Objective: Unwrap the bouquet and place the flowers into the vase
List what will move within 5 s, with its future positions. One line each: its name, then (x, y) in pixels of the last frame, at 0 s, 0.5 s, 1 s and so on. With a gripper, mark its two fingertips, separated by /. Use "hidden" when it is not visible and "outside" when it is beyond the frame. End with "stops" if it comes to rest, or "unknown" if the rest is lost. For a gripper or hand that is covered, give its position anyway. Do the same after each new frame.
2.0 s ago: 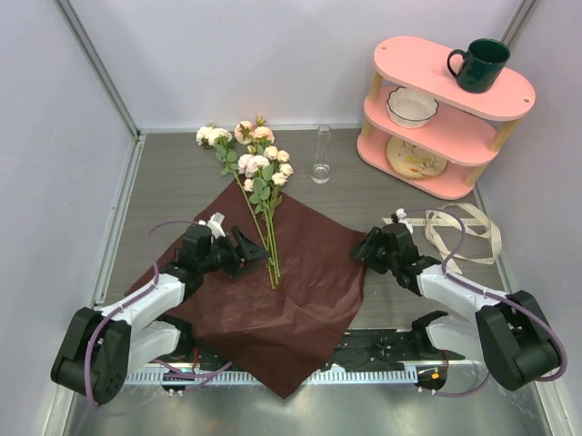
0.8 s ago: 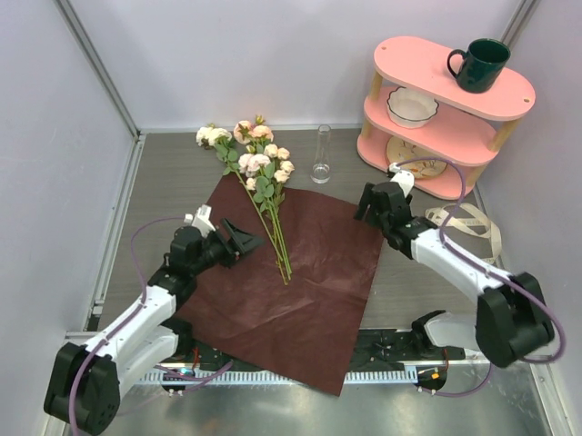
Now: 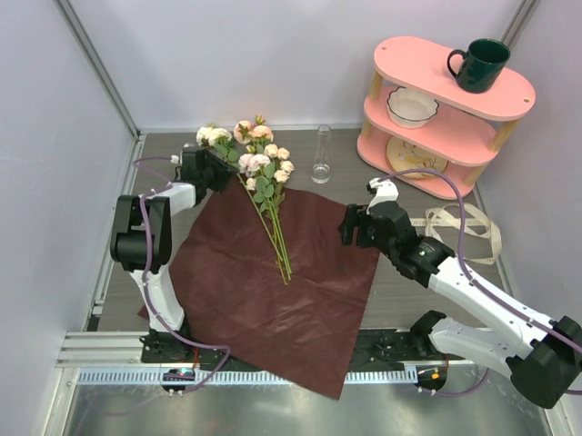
white rose stem: (245, 187) (245, 187) (241, 155) (237, 123) (289, 178) (296, 188) (347, 105) (387, 33) (374, 33) (361, 34) (356, 39)
robot's left gripper: (232, 178)/(238, 169) (237, 180)/(242, 173) (233, 173)/(234, 172) (236, 143)/(236, 143) (283, 203)/(284, 203) (293, 213)/(293, 213) (249, 208)/(263, 218) (212, 232)/(231, 235) (217, 232)/(236, 234) (220, 232)/(239, 233) (223, 231)/(242, 233)
robot's right gripper: (340, 228)/(364, 226) (345, 227)/(369, 224) (345, 228)/(370, 225) (316, 234)/(336, 224) (291, 209)/(306, 198) (291, 194)/(294, 193) (320, 128)/(321, 128) (386, 12)/(389, 12) (373, 22)/(375, 21) (358, 30)/(360, 30) (352, 42)/(353, 42)

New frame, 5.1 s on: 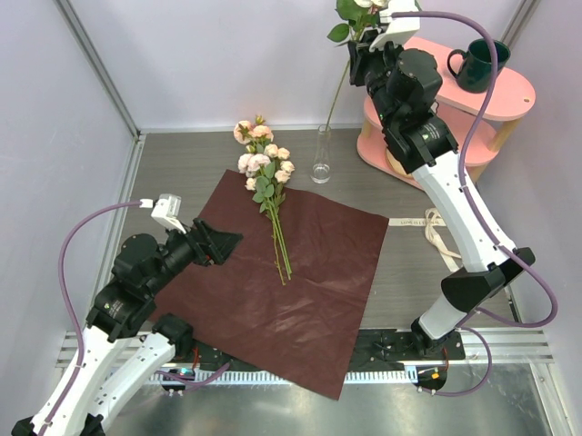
white rose stem: (355, 41) (346, 52) (337, 64) (332, 73) (325, 73) (318, 73) (304, 76) stops
pale pink rose stem: (267, 203) (267, 203) (267, 203) (267, 203) (267, 203) (267, 203) (267, 203) (267, 203) (267, 203) (264, 194) (243, 180)
robot's left gripper: (223, 232)/(242, 233) (223, 232)/(242, 234) (224, 235)/(242, 237) (224, 236)/(242, 237) (224, 236)/(243, 237) (227, 237)/(245, 238) (245, 238)/(262, 233) (269, 207)/(276, 205) (269, 210)/(275, 209) (273, 214)/(273, 214) (249, 185)/(249, 185)
robot's right gripper: (351, 43)/(353, 42) (344, 52)/(346, 51) (336, 66)/(337, 66) (331, 78)/(332, 78) (321, 84)/(341, 81) (327, 105)/(360, 104) (315, 221)/(343, 216) (322, 240)/(348, 237) (326, 240)/(353, 236) stops

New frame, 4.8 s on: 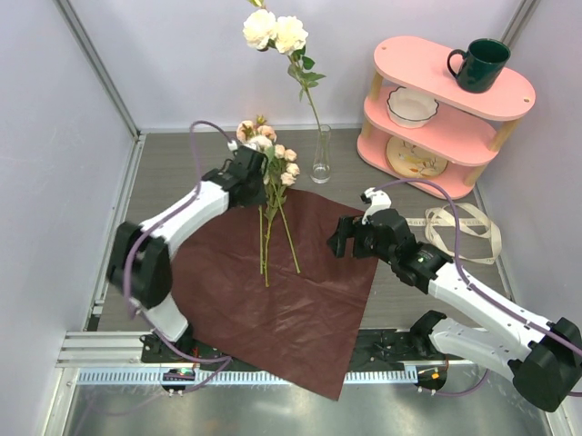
pale pink rose stem: (261, 187) (215, 173) (239, 198) (279, 175) (326, 131) (348, 91) (371, 50) (360, 59) (347, 75) (342, 92) (342, 101)
robot's left gripper: (261, 200)/(261, 200) (227, 207)/(227, 207) (248, 239)/(248, 239) (250, 241)/(252, 242) (227, 231)/(243, 237) (233, 236)/(248, 239) (231, 239)/(247, 242) (232, 240)/(248, 242) (232, 240)/(249, 243) (234, 242)/(250, 243) (242, 246)/(260, 241)
robot's right gripper: (329, 242)/(356, 238) (302, 240)/(324, 233) (242, 226)/(248, 217) (243, 222)/(244, 222) (374, 129)/(376, 129) (379, 64)/(380, 64) (360, 60)/(362, 60) (350, 66)/(351, 66) (333, 91)/(338, 90) (319, 106)/(348, 100) (335, 150)/(365, 152)

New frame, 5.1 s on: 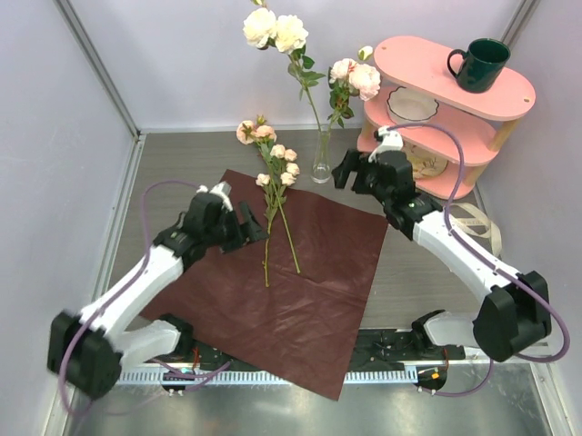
peach rose stem: (272, 180) (272, 180) (272, 180) (249, 172) (207, 159) (182, 170) (193, 168) (205, 164) (234, 130) (318, 65) (352, 30)
robot's left gripper: (248, 242)/(267, 234) (281, 211)/(288, 209) (282, 213)/(287, 211) (281, 195)/(281, 195) (212, 167)/(212, 167) (200, 219)/(200, 219) (207, 232)/(207, 232) (212, 238)/(212, 238) (201, 237)/(217, 242) stops
robot's right gripper: (333, 172)/(361, 174) (326, 233)/(350, 230) (328, 235)/(352, 232) (329, 237)/(354, 233) (325, 236)/(350, 234) (293, 231)/(314, 229) (206, 188)/(222, 176) (192, 188)/(198, 184) (230, 174)/(231, 173) (318, 89)/(319, 88) (345, 38)/(347, 37)

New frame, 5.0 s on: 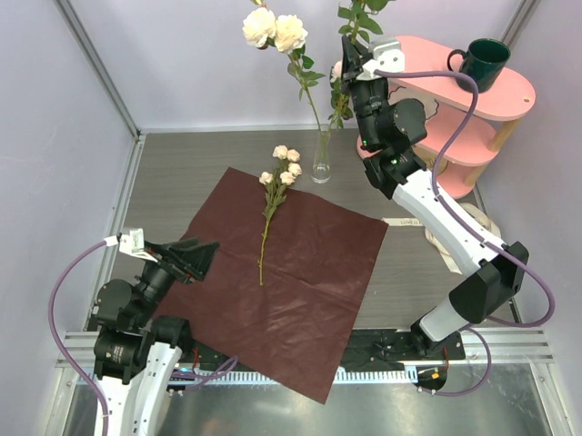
peach rose stem: (355, 27) (345, 32) (342, 36) (336, 50) (330, 63) (329, 77) (337, 76) (345, 75) (350, 75) stops
robot's left gripper: (199, 238)/(217, 240) (199, 238)/(217, 240) (200, 238)/(217, 239) (200, 237)/(218, 239) (201, 237)/(218, 239) (200, 238)/(218, 240) (200, 238)/(217, 240) (204, 240)/(220, 239) (231, 229)/(245, 222) (256, 229)/(267, 228) (261, 233)/(265, 233)
robot's right gripper: (345, 36)/(347, 36) (336, 35)/(337, 34) (333, 38)/(335, 38) (329, 50)/(330, 50) (324, 71)/(326, 71) (321, 91)/(324, 91) (315, 102)/(328, 99) (318, 132)/(344, 128) (282, 244)/(303, 234) (295, 257)/(316, 248) (301, 255)/(323, 247)

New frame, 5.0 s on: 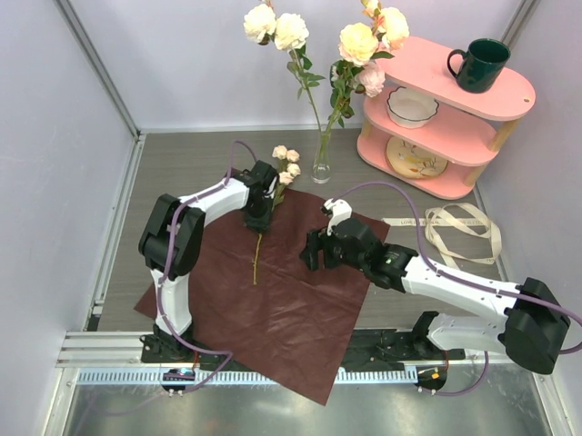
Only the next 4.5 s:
small cream spray rose stem: (271, 203) (254, 155) (201, 179) (238, 189) (267, 158) (293, 116) (319, 74) (329, 57) (329, 58) (332, 68)
robot's left gripper: (262, 233)/(264, 233) (249, 198)/(249, 198) (224, 233)/(224, 233) (251, 250)/(251, 250) (245, 247)/(259, 254) stops
robot's right gripper: (301, 256)/(323, 247) (301, 255)/(324, 247) (265, 246)/(284, 236) (236, 222)/(244, 214) (262, 193)/(263, 193) (337, 91)/(338, 91) (328, 78)/(329, 77) (329, 57)/(330, 57) (327, 61)/(328, 61) (330, 64)/(331, 64)

